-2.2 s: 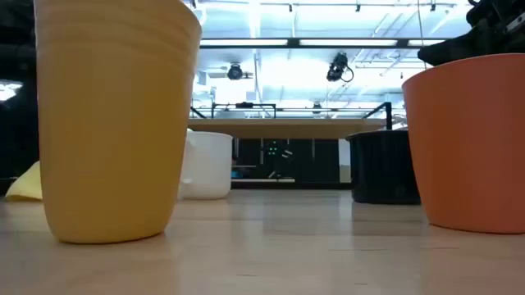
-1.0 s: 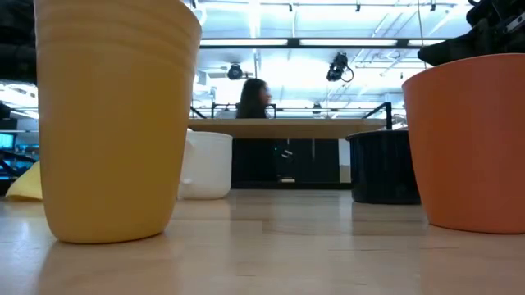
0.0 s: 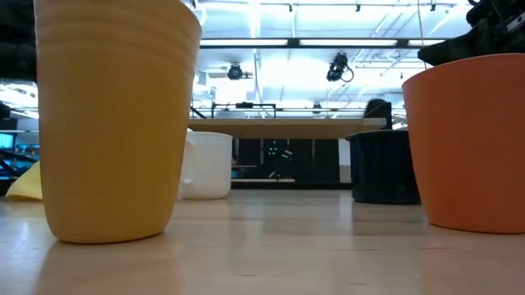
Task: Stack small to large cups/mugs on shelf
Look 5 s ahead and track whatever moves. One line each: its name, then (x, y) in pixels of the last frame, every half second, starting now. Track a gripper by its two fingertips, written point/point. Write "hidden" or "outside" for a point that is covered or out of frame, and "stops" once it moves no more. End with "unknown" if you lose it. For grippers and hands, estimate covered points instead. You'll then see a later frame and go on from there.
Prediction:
left gripper: (127, 59)/(127, 64) (127, 49)/(127, 54) (127, 49)/(127, 53) (126, 48)/(126, 52) (123, 51)/(123, 56) stops
right gripper: (418, 52)/(418, 57) (419, 43)/(419, 48) (426, 11)/(424, 17) (439, 13)/(438, 19) (446, 1)/(446, 6) (447, 3)/(447, 9) (499, 8)/(502, 17) (490, 46)/(494, 64) (475, 84)/(480, 111) (455, 114)/(462, 149) (444, 129)/(453, 169)

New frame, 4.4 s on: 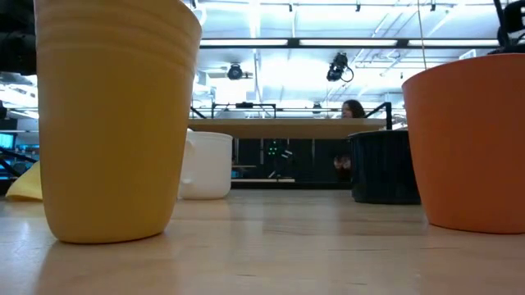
right gripper: (458, 111)/(463, 145) (446, 126)/(454, 165) (435, 138)/(446, 181) (428, 142)/(440, 185) (426, 143)/(439, 187) (423, 144)/(436, 188) (419, 144)/(432, 189) (415, 145)/(428, 190) (408, 147)/(422, 192) (393, 144)/(408, 188) (395, 146)/(403, 175)

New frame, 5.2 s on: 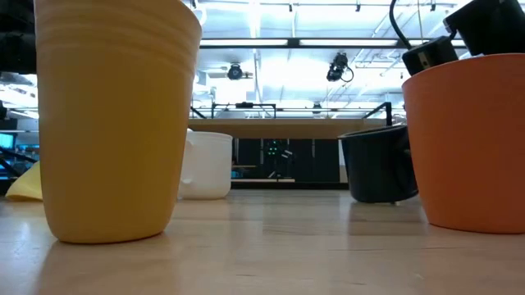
black mug: (380, 164) (381, 157) (367, 119) (349, 74) (331, 72) (314, 71) (316, 76) (330, 85) (334, 92) (336, 95) (339, 96)
right gripper: (396, 147)/(400, 170) (394, 147)/(399, 158) (381, 100)/(386, 109) (356, 48)/(359, 56) (330, 49)/(333, 56) (305, 49)/(307, 56) (303, 55)/(306, 62) (318, 66)/(321, 73) (323, 74)/(326, 81) (325, 78)/(328, 85) (327, 78)/(331, 86)

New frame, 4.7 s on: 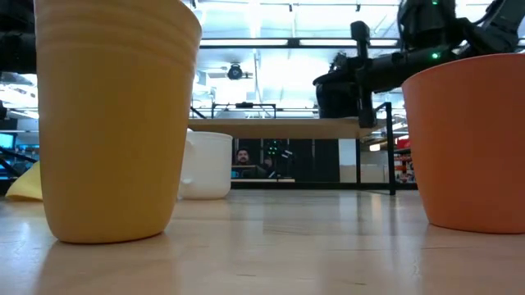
right gripper: (327, 78)/(330, 85) (327, 78)/(332, 87) (327, 77)/(335, 89) (327, 77)/(337, 90) (329, 75)/(338, 89) (331, 74)/(339, 88) (335, 71)/(343, 86) (352, 40)/(356, 57) (390, 10)/(391, 29) (410, 29)/(412, 42) (413, 25)/(416, 37)

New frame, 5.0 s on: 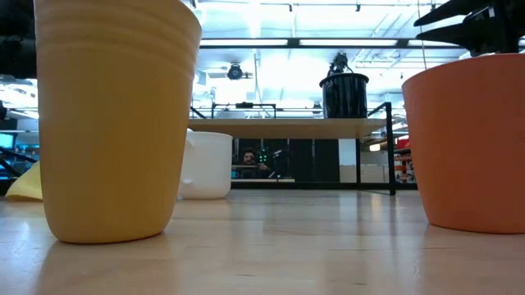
left gripper: (123, 54)/(123, 59) (120, 45)/(120, 50) (118, 36)/(118, 42) (115, 27)/(115, 33) outside outside outside outside outside outside (108, 22)/(133, 8)

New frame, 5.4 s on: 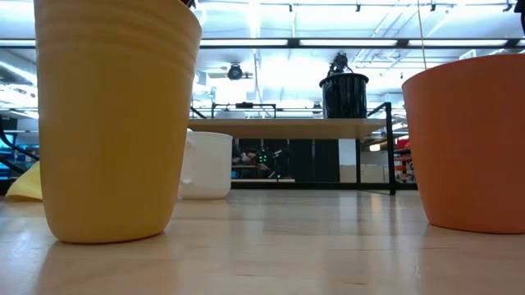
tall yellow cup: (115, 111) (115, 111) (115, 111) (111, 112) (109, 152) (117, 178) (132, 177) (151, 177) (174, 177) (200, 177) (227, 177)
left gripper: (115, 45)/(139, 25) (115, 55)/(133, 41) (116, 61)/(126, 55) (115, 63)/(122, 61) (112, 63)/(120, 64) (107, 61)/(117, 63) (123, 62)/(132, 64) (149, 65)/(158, 67) (162, 67)/(171, 69) (163, 58)/(171, 59) (155, 40)/(163, 41)

